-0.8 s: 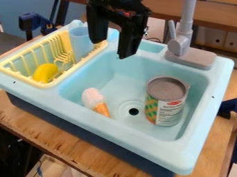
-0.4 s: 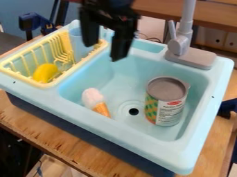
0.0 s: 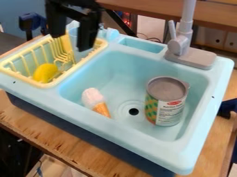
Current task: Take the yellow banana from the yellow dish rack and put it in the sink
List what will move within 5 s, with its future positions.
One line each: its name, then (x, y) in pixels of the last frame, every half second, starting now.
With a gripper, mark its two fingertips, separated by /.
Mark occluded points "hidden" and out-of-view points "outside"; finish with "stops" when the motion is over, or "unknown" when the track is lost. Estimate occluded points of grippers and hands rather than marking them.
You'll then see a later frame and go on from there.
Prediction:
yellow toy banana: (48, 75) (48, 75) (48, 75) (48, 75) (48, 75) (48, 75) (48, 75) (48, 75) (54, 55) (64, 36) (88, 46)
black robot gripper: (58, 36)/(84, 50) (47, 43)/(73, 55) (37, 50)/(63, 61) (32, 59)/(58, 69) (32, 62)/(58, 72) (27, 69)/(53, 78) (29, 77)/(52, 84) (32, 80)/(51, 85) (37, 58)/(56, 64) (47, 36)/(66, 44) (71, 45)/(90, 53)

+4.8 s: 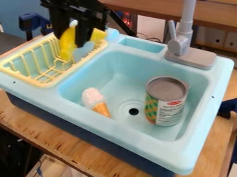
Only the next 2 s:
yellow toy banana: (79, 39) (102, 56) (118, 71) (125, 82) (127, 86)
black robot gripper: (62, 38)/(81, 46) (85, 56)/(104, 63) (102, 71)/(121, 77) (110, 83)/(128, 88) (113, 86)/(130, 92)

